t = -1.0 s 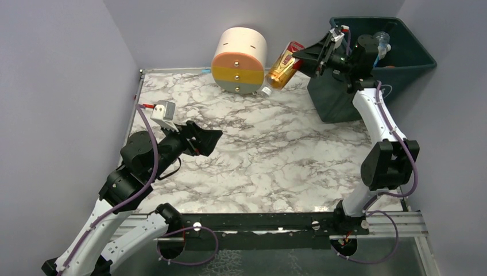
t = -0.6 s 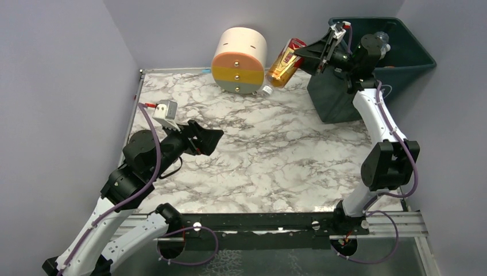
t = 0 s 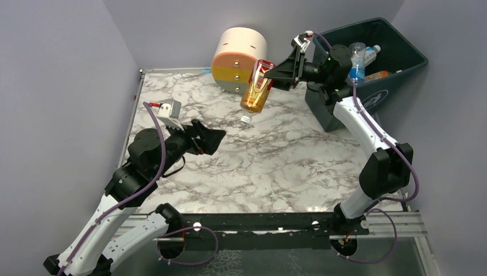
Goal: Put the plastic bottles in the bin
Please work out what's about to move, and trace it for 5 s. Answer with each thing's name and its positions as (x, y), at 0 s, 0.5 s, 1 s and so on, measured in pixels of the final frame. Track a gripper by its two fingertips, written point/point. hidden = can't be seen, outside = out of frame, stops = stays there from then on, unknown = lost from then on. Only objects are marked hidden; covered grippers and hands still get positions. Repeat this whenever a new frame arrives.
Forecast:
amber bottle with red label: (257, 88) (276, 42) (337, 24) (346, 32) (355, 39) (353, 41) (352, 44) stops
robot's left gripper: (205, 128)/(225, 131) (202, 128)/(223, 132) (201, 129)/(222, 133) (203, 129)/(223, 133) (204, 129)/(224, 133) (204, 130)/(225, 134) (205, 131)/(225, 134) (206, 131)/(227, 134) (201, 128)/(223, 129) (196, 130)/(219, 130) (188, 131)/(212, 132)
robot's right gripper: (266, 75)/(264, 81) (287, 30)/(287, 33) (347, 13)/(353, 20) (374, 6)/(387, 14) (364, 26)/(376, 35) (352, 42)/(365, 52) (351, 36)/(367, 47) (345, 54)/(362, 62) (341, 82)/(360, 85) (331, 115)/(350, 119) (331, 127)/(350, 132)

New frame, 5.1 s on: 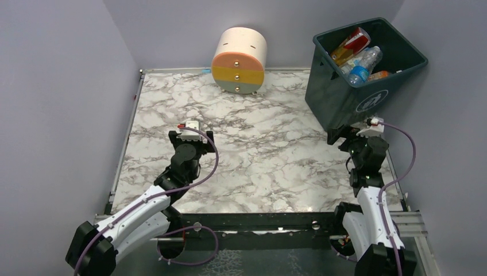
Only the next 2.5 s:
robot's left gripper: (185, 132)/(209, 132) (170, 137)/(192, 134) (169, 135)/(190, 133) (166, 130)/(188, 128) (170, 130)/(191, 130) (171, 128)/(192, 128)
robot's right gripper: (330, 128)/(349, 133) (320, 129)/(339, 132) (316, 129)/(336, 131) (315, 127)/(335, 128) (311, 131)/(330, 130) (305, 129)/(324, 125)

